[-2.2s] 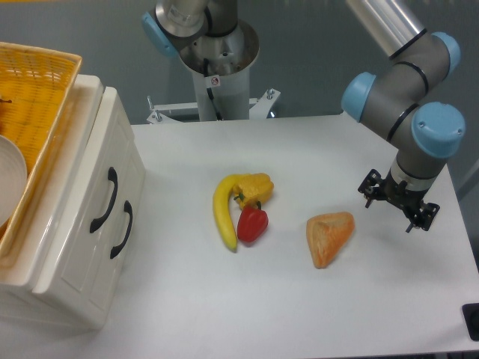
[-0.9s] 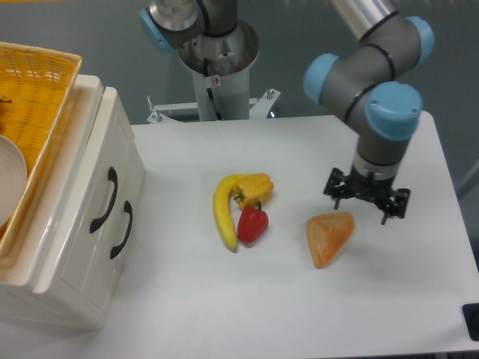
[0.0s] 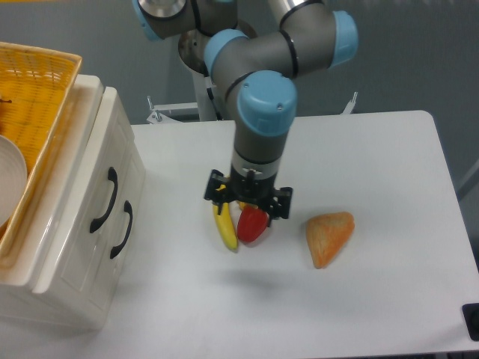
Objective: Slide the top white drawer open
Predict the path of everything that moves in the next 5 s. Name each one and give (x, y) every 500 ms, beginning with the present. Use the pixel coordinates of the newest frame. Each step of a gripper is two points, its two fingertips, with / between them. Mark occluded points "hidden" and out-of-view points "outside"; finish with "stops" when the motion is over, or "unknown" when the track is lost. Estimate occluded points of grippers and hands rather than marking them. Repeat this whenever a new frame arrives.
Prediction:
gripper: (262, 222)/(217, 210) (234, 218)/(189, 206) (199, 211)/(154, 198) (177, 212)/(132, 198) (162, 212)/(116, 198) (154, 211)/(109, 197) (154, 210)/(109, 196) (152, 211)/(107, 197) (151, 215)/(106, 201) (157, 215)/(113, 202) (155, 214)/(111, 201)

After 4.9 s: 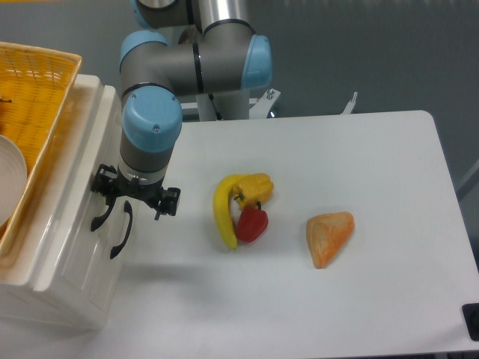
top white drawer with black handle: (30, 191) (30, 192) (33, 192) (39, 193) (51, 194) (61, 196) (70, 197) (79, 199) (89, 200) (96, 200) (104, 201)
gripper: (155, 214)/(111, 201) (156, 216)/(112, 202) (159, 217)/(115, 203) (166, 218)/(122, 204) (178, 220)/(134, 206) (187, 221)/(143, 207) (195, 224)/(151, 211) (208, 224)/(164, 212) (216, 225)/(172, 212) (224, 225)/(180, 212) (229, 225)/(185, 212)

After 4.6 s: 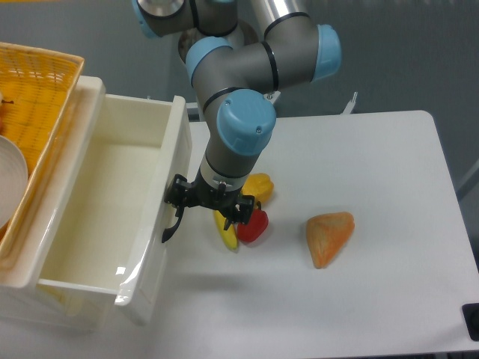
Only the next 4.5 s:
top white drawer with black handle: (97, 200) (105, 201) (113, 201) (121, 201) (121, 201) (122, 205) stops
gripper: (224, 225)/(180, 213) (231, 224)/(187, 212) (240, 223)/(196, 212) (248, 222)/(204, 211) (246, 223)/(203, 211) (247, 225)/(204, 213) (253, 225)/(210, 214) (282, 218)/(238, 207) (312, 217)/(267, 204) (346, 206)/(307, 185)

